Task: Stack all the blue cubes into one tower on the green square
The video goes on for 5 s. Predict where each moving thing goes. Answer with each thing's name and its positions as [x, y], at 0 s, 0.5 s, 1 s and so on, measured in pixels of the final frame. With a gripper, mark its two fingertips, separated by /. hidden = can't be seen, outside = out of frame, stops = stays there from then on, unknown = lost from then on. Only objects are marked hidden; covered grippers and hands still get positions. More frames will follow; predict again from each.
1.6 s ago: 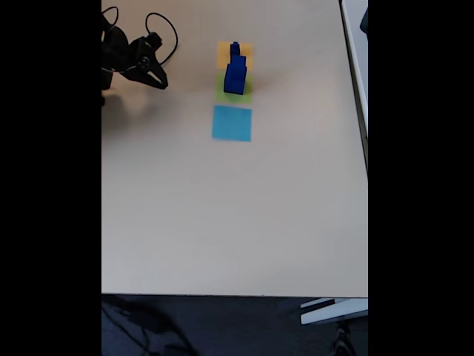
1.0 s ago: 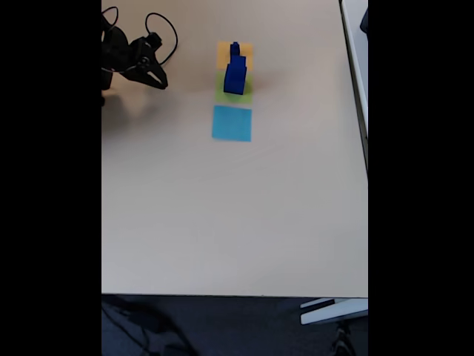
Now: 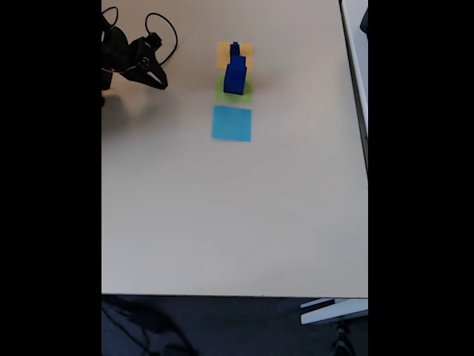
gripper: [164, 90]/[164, 90] [164, 90]/[164, 90] [164, 90]/[164, 90] [173, 69]/[173, 69] [188, 59]/[188, 59] [199, 62]/[199, 62] [197, 65]/[197, 65] [197, 64]/[197, 64] [196, 52]/[196, 52] [207, 38]/[207, 38] [218, 22]/[218, 22]

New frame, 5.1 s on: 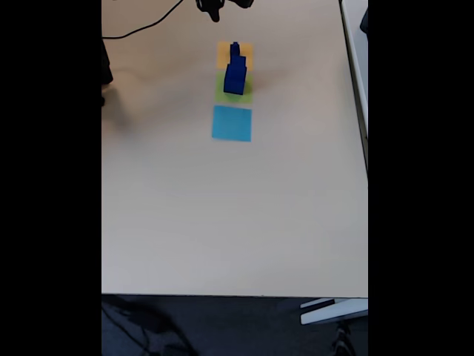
gripper: [220, 21]/[220, 21] [227, 27]/[227, 27] [231, 23]/[231, 23] [232, 24]/[232, 24] [233, 24]/[233, 24] [237, 27]/[237, 29] [239, 30]/[239, 34] [239, 31]/[239, 37] [238, 32]/[239, 45] [240, 35]/[241, 48] [242, 36]/[243, 49]

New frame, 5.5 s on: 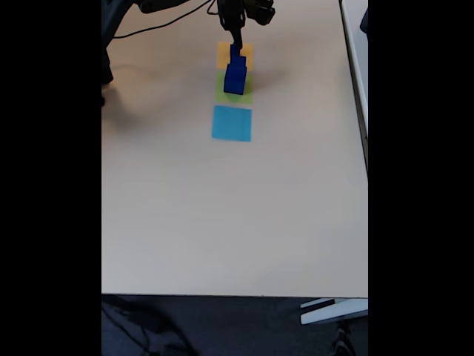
gripper: [242, 35]/[243, 48] [238, 39]/[239, 52] [238, 39]/[239, 52] [238, 40]/[240, 52] [237, 41]/[239, 52] [237, 41]/[238, 49] [236, 43]/[237, 48] stops

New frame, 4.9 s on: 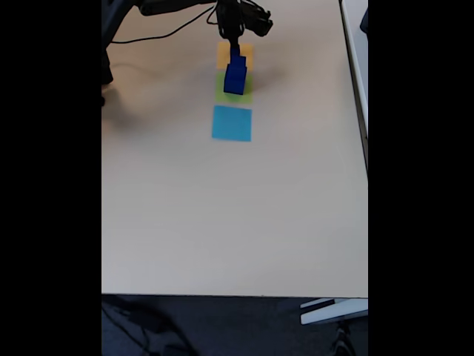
gripper: [237, 45]/[238, 47] [242, 44]/[242, 46] [259, 41]/[260, 42] [266, 50]/[267, 51] [237, 91]/[238, 93] [232, 108]/[232, 109] [231, 119]/[231, 120] [233, 120]/[234, 122] [235, 120]/[235, 122] [234, 119]/[235, 124] [237, 115]/[239, 125]

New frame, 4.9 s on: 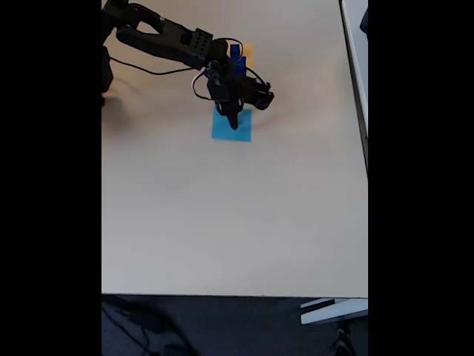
gripper: [235, 118]/[237, 126] [245, 108]/[249, 119] [276, 68]/[284, 78] [272, 19]/[285, 33] [253, 22]/[260, 41] [240, 39]/[246, 57] [236, 41]/[241, 58] [235, 45]/[240, 61] [233, 47]/[235, 53] [232, 51]/[233, 56] [248, 32]/[250, 36]

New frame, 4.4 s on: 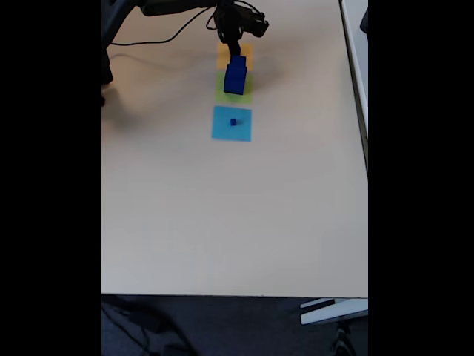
small blue cube: [236, 50] [240, 45] [244, 40] [247, 38] [244, 46] [241, 53] stops
gripper: [233, 50]/[235, 54] [244, 34]/[246, 38] [251, 32]/[253, 36] [245, 38]/[245, 44] [240, 48]/[240, 53] [238, 54]/[238, 59] [238, 54]/[238, 60] [238, 54]/[238, 60] [237, 55]/[237, 60] [237, 54]/[237, 61] [238, 51]/[238, 60]

